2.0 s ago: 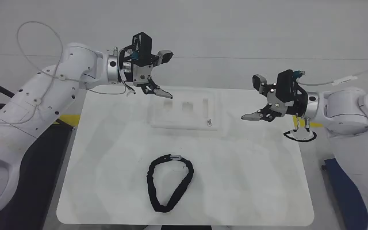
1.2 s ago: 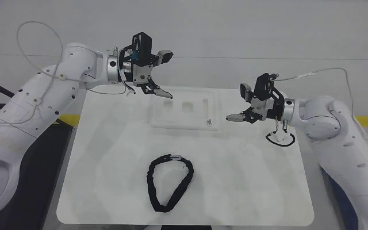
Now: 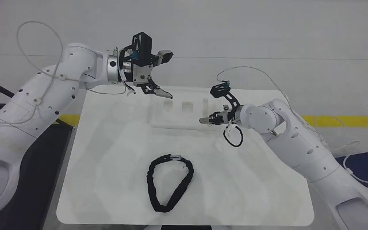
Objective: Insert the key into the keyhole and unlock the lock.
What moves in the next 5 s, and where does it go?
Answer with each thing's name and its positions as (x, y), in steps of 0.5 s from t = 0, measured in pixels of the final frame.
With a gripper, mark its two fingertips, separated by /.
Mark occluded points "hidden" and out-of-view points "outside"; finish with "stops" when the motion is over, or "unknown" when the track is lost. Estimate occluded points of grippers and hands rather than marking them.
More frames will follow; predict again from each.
silver key: (209, 122) hidden hidden hidden hidden hidden hidden (219, 113) (236, 106) (239, 109) (239, 109)
robot's left gripper: (172, 53)/(171, 98) (172, 53)/(171, 98) (172, 53)/(171, 98) (172, 53)/(171, 98) (172, 53)/(171, 98) (172, 53)/(171, 98) (172, 53)/(171, 98) (172, 53)/(171, 98) (172, 53)/(171, 98) (172, 53)/(171, 98) (172, 61)/(172, 104)
robot's right gripper: (199, 121)/(223, 112) (196, 123)/(221, 113) (195, 125)/(219, 116) (201, 124)/(214, 120) (203, 124)/(211, 122) (207, 122)/(208, 122) (208, 116)/(209, 116) (216, 117)/(216, 116) (243, 110)/(243, 110) stops

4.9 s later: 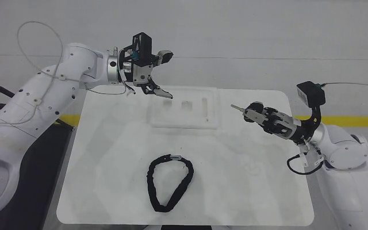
silver key: (239, 109) (239, 109) (239, 109) (239, 109) (239, 109) (239, 109) (239, 109) (239, 109) (239, 109) (239, 109) (230, 120)
black chain lock: (170, 182) (170, 182) (170, 182) (170, 182) (170, 182) (170, 182) (170, 182) (170, 182) (170, 180) (171, 179) (173, 158)
robot's left gripper: (172, 54)/(171, 99) (178, 100)/(174, 137) (179, 134)/(169, 168) (177, 143)/(166, 176) (178, 143)/(166, 176) (176, 145)/(170, 180) (176, 145)/(171, 178) (177, 147)/(174, 171) (177, 157)/(177, 158) (182, 155)/(182, 156) (182, 144)/(182, 145)
robot's right gripper: (245, 111)/(245, 111) (245, 111)/(245, 111) (245, 111)/(245, 111) (245, 111)/(245, 111) (245, 111)/(245, 111) (245, 111)/(245, 111) (245, 111)/(245, 111) (245, 111)/(245, 111) (245, 111)/(245, 111) (245, 111)/(245, 111) (235, 120)/(235, 119)

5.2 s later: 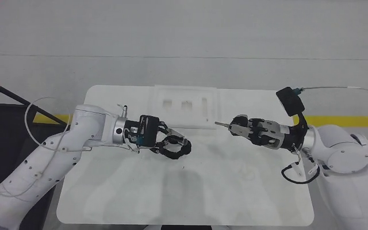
silver key: (225, 125) (216, 133) (215, 133) (212, 138) (211, 134) (211, 133) (210, 133) (210, 132) (209, 131) (209, 130) (207, 129)
black chain lock: (174, 147) (186, 145) (187, 143) (187, 139) (189, 136) stops
robot's left gripper: (183, 140)/(183, 141) (195, 133)/(195, 134) (196, 132)/(196, 133) (195, 126)/(195, 127) (196, 127)/(196, 128) (196, 127)/(196, 128) (197, 127)/(197, 128) (197, 128)/(197, 129) (198, 128)/(198, 129) (198, 126)/(198, 127) (198, 125)/(198, 126)
robot's right gripper: (229, 126)/(229, 126) (220, 133)/(220, 133) (219, 133)/(219, 132) (214, 139)/(214, 139) (213, 134)/(213, 134) (212, 133)/(212, 133) (211, 132)/(211, 132) (211, 132)/(211, 131) (210, 130)/(210, 130) (206, 130)/(206, 130) (205, 128)/(205, 128)

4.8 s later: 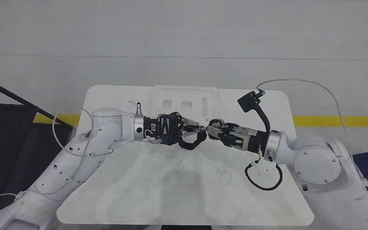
silver key: (208, 129) (206, 128) (203, 128) (205, 126) (205, 122) (205, 121) (206, 119) (205, 121) (204, 122) (204, 126) (204, 131)
black chain lock: (191, 137) (190, 136) (190, 136) (187, 136) (185, 135) (185, 141) (186, 141) (187, 140) (188, 139) (187, 141) (186, 144)
robot's left gripper: (198, 126)/(198, 127) (197, 124)/(197, 125) (198, 125)/(198, 126) (197, 126)/(197, 127) (192, 124)/(192, 125) (193, 126)/(193, 127) (194, 125)/(194, 126) (196, 126)/(196, 127) (197, 126)/(197, 127) (195, 130)/(195, 131) (193, 135)/(193, 136)
robot's right gripper: (206, 128)/(206, 128) (203, 129)/(203, 129) (201, 129)/(202, 129) (196, 133)/(207, 124) (211, 148)/(221, 113) (211, 148)/(223, 101) (200, 154)/(211, 105) (194, 162)/(203, 111) (192, 162)/(202, 113) (201, 154)/(211, 107) (204, 145)/(210, 114)

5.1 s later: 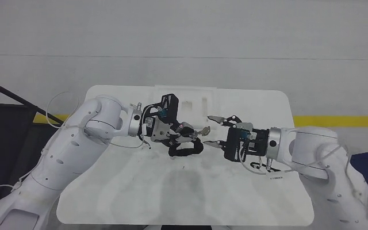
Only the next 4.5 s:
silver key: (204, 132) (204, 133) (204, 136) (203, 139) (204, 157) (209, 173) stops
black chain lock: (186, 145) (185, 146) (185, 148) (188, 152) (187, 157) (188, 162) stops
robot's left gripper: (193, 135)/(193, 136) (194, 136)/(193, 137) (195, 138)/(194, 139) (194, 139)/(194, 140) (192, 155)/(191, 156) (196, 171)/(195, 174) (197, 122)/(194, 157) (176, 61)/(177, 107) (166, 48)/(168, 94) (166, 48)/(168, 94)
robot's right gripper: (204, 144)/(209, 116) (203, 135)/(205, 127) (203, 133)/(203, 132) (202, 138)/(204, 131) (226, 140)/(241, 100) (233, 134)/(251, 96) (228, 136)/(243, 98) (228, 111)/(243, 75) (231, 100)/(244, 65) (231, 100)/(244, 64)

